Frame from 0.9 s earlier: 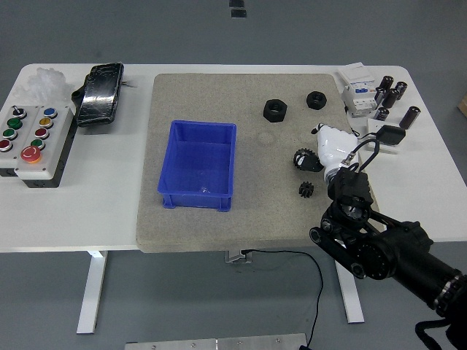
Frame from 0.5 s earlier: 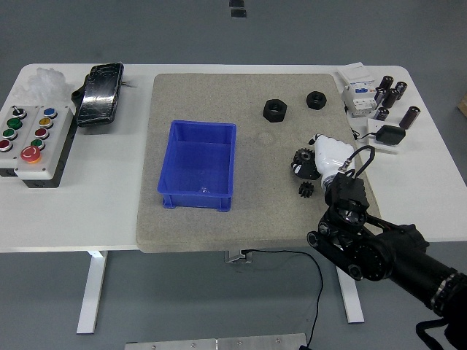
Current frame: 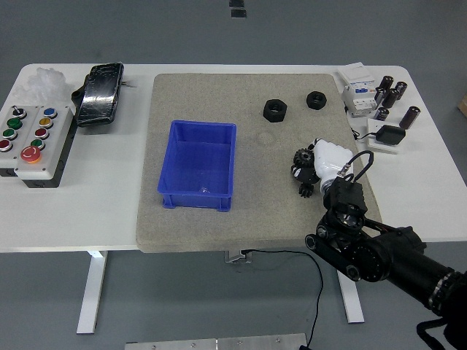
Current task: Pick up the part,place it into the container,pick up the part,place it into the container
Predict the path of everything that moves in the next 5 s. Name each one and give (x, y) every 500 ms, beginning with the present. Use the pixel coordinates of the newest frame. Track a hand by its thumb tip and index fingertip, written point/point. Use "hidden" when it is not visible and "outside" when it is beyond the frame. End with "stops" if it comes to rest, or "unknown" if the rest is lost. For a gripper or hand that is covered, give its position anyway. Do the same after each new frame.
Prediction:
large black gear: (304, 158) (300, 154) (218, 152) (194, 165) (227, 172) stops
small black gear: (306, 190) (306, 190) (306, 190) (306, 190) hidden (306, 190) (306, 190) (306, 191) (296, 180) (220, 144) (212, 156)
blue plastic bin: (198, 165) (198, 165) (198, 165) (198, 165) (209, 165) stops
white five-fingered robot hand: (293, 166)/(309, 148) (290, 162)/(305, 144) (212, 166)/(217, 138) (190, 170)/(191, 141) (244, 140)/(245, 120) (273, 178)/(285, 153) (286, 195)/(300, 170) (296, 193)/(301, 183) (289, 182)/(293, 172) (216, 152)/(217, 136) (208, 161)/(205, 139)

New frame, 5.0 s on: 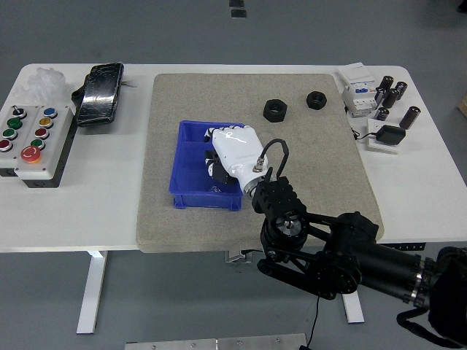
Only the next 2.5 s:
small black gear: (212, 156) (194, 181) (187, 190) stops
white five-fingered robot hand: (208, 161)/(205, 139) (254, 114)/(267, 91) (332, 101)/(345, 82) (426, 96)/(432, 92) (431, 110)/(413, 129) (420, 111)/(402, 127)

